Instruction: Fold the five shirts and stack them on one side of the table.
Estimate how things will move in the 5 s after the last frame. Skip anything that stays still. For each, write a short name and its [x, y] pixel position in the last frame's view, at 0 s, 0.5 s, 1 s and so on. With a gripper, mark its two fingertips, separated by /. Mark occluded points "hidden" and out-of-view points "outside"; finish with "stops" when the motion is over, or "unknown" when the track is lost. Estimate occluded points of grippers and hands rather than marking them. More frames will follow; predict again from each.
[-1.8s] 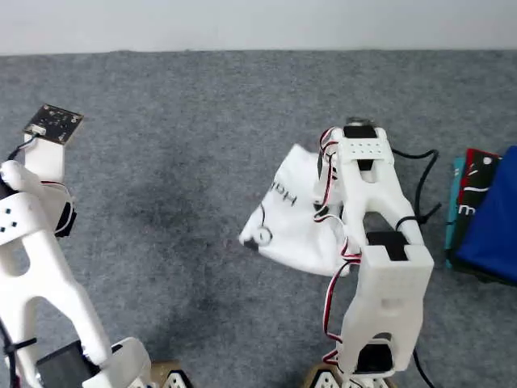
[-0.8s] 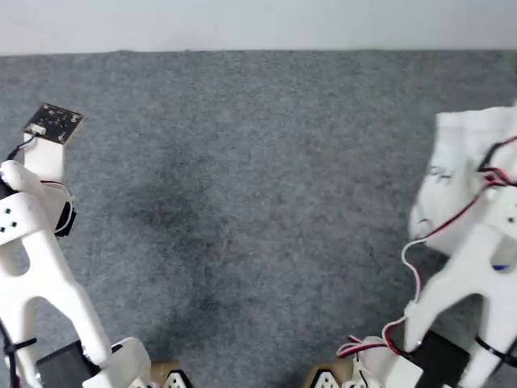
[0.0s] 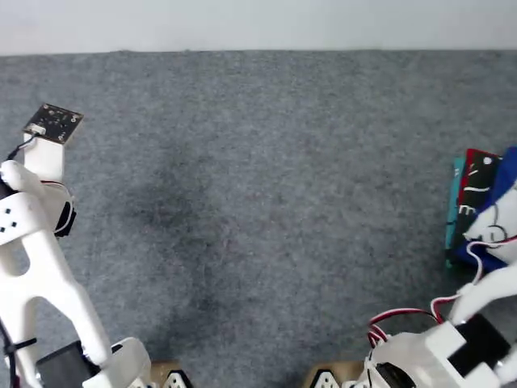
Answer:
left gripper: [47, 212]/[55, 215] [47, 212]/[55, 215] [47, 212]/[55, 215] [48, 211]/[56, 215] [53, 209]/[61, 213] [66, 223]/[74, 226] [79, 254]/[87, 257] [88, 278]/[96, 279] [94, 286]/[102, 284] [109, 277]/[117, 276] [126, 271]/[134, 271]
right gripper: outside outside outside outside outside outside outside [478, 216]/[491, 222] [446, 240]/[456, 244] [400, 273]/[409, 275] [376, 287]/[385, 288]

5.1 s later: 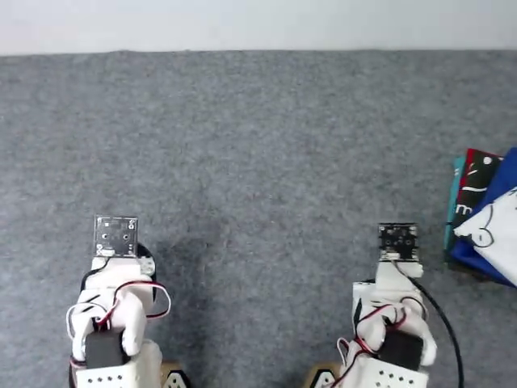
left gripper: [129, 270]/[137, 270] [131, 270]/[139, 268] [134, 285]/[141, 282] [134, 288]/[141, 285] [134, 288]/[141, 285] [137, 287]/[145, 284] [141, 286]/[149, 283] stops
right gripper: [372, 289]/[381, 289] [354, 288]/[363, 287] [360, 288]/[369, 289] [358, 288]/[367, 289] [350, 289]/[359, 289] [351, 289]/[360, 289] [354, 289]/[363, 289] stops

